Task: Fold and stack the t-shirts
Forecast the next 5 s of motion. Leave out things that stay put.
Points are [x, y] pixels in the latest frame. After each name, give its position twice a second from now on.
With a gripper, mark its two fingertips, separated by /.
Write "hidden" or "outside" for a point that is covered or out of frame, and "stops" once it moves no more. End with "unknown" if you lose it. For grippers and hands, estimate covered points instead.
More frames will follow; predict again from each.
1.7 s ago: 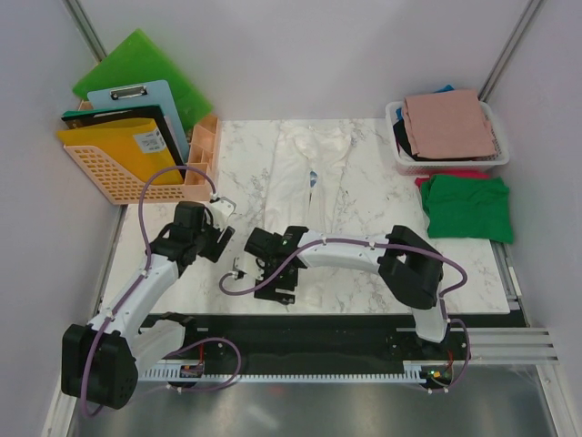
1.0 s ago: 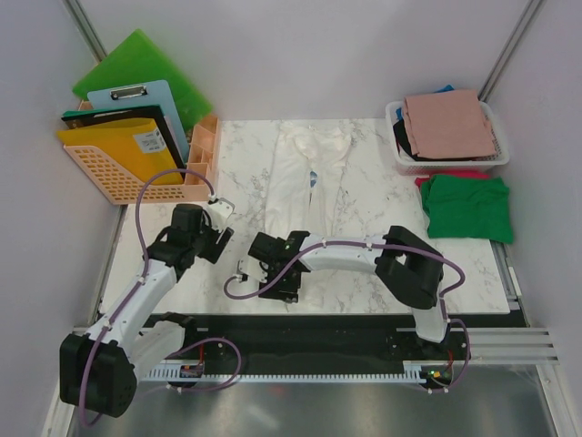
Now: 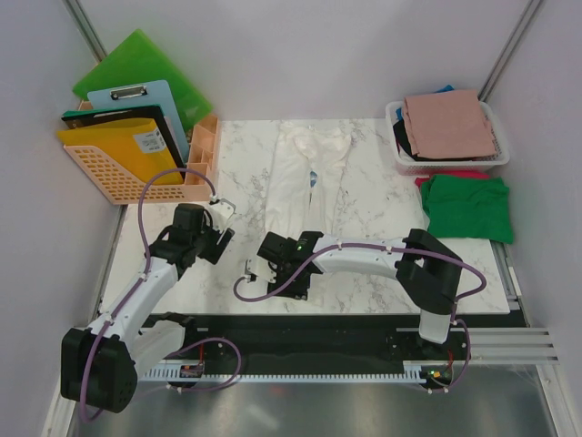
robot's right gripper: [297, 298]/[297, 281] [297, 290]/[297, 290] [313, 276]/[313, 276] [329, 294]/[332, 270] [314, 292]/[317, 271] [297, 290]/[299, 269] [302, 300]/[304, 279] [305, 292]/[305, 292] [327, 291]/[327, 290] [326, 297]/[328, 273] [302, 294]/[304, 276]

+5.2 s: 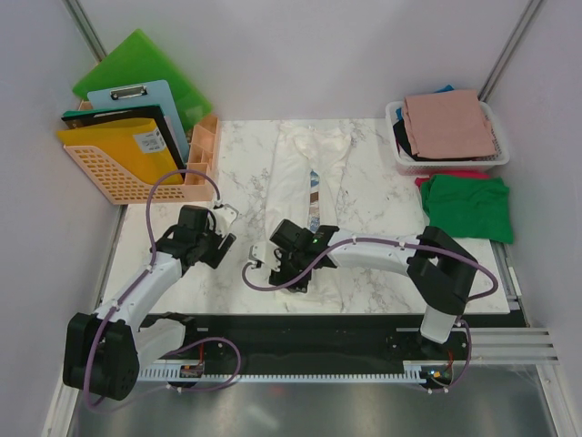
robot's right gripper: [292, 291]/[293, 273] [288, 297]/[288, 280] [290, 297]/[290, 289] [291, 291]/[291, 291] [292, 294]/[292, 283] [290, 304]/[290, 281] [288, 291]/[288, 291] [297, 283]/[297, 283] [307, 282]/[307, 282] [322, 287]/[322, 287] [317, 277]/[317, 277]

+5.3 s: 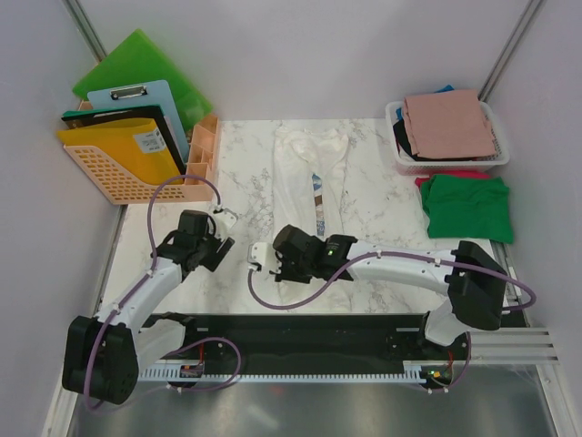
white t-shirt with printed graphic: [309, 219] [307, 227] [306, 228] [304, 230] [303, 231] [303, 231] [306, 230] [306, 230] [306, 232] stops
robot's right gripper: [289, 271]/[289, 271] [267, 291]/[267, 291] [261, 289]/[261, 289] [250, 293]/[250, 293] [240, 285]/[240, 285] [253, 282]/[253, 282] [281, 286]/[281, 286] [301, 299]/[301, 299] [303, 310]/[303, 310] [285, 310]/[285, 310] [289, 322]/[289, 322]

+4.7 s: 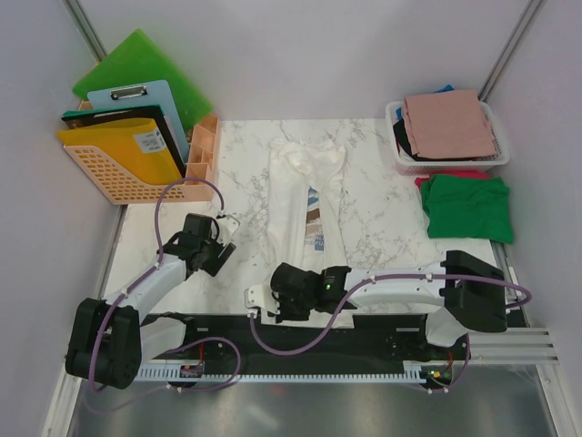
white t-shirt with printed graphic: [306, 234] [306, 236] [306, 237] [306, 237] [306, 237] [306, 237] [306, 237] [306, 237] [306, 237] [304, 215] [302, 206]
robot's left gripper: [199, 250]/[217, 264] [199, 250]/[217, 264] [199, 249]/[217, 263] [199, 249]/[218, 262] [199, 249]/[217, 262] [199, 249]/[217, 262] [175, 202]/[206, 217] [166, 225]/[196, 240] [167, 232]/[197, 247] [170, 236]/[199, 252] [172, 238]/[200, 254]
robot's right gripper: [284, 314]/[284, 314] [293, 331]/[290, 315] [292, 316]/[288, 288] [327, 273]/[330, 262] [318, 260]/[323, 249] [324, 276]/[329, 259] [328, 214]/[346, 190] [297, 190]/[315, 171] [300, 185]/[321, 172] [291, 165]/[312, 152] [296, 155]/[318, 143]

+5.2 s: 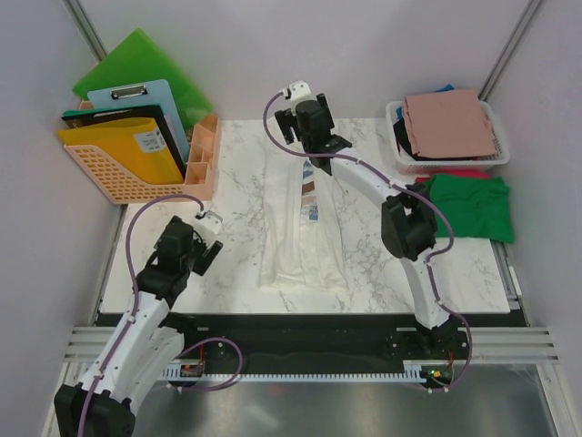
white t-shirt with printed graphic: [302, 206] [302, 206] [302, 206] [301, 206] [301, 206] [300, 206] [298, 207] [295, 210] [293, 216] stops
robot's right gripper: [291, 126]/[319, 114] [333, 190]/[359, 174] [349, 267]/[363, 249] [340, 292]/[348, 271] [332, 278]/[332, 278] [318, 274]/[318, 274] [298, 289]/[298, 289] [292, 297]/[292, 297] [289, 321]/[289, 298] [292, 283]/[296, 251] [292, 216]/[308, 196]

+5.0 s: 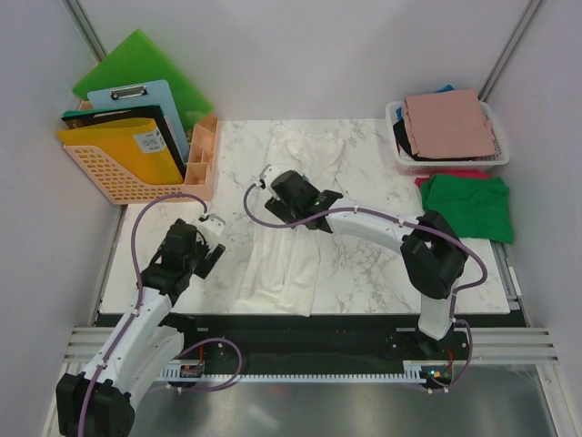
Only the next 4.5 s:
robot's right gripper: [291, 213]/[306, 194] [294, 212]/[307, 201] [300, 215]/[311, 207] [305, 213]/[305, 213] [295, 202]/[295, 202] [284, 216]/[299, 204] [302, 200]/[326, 182] [311, 186]/[334, 173] [319, 165]/[343, 153] [321, 171]/[345, 162]

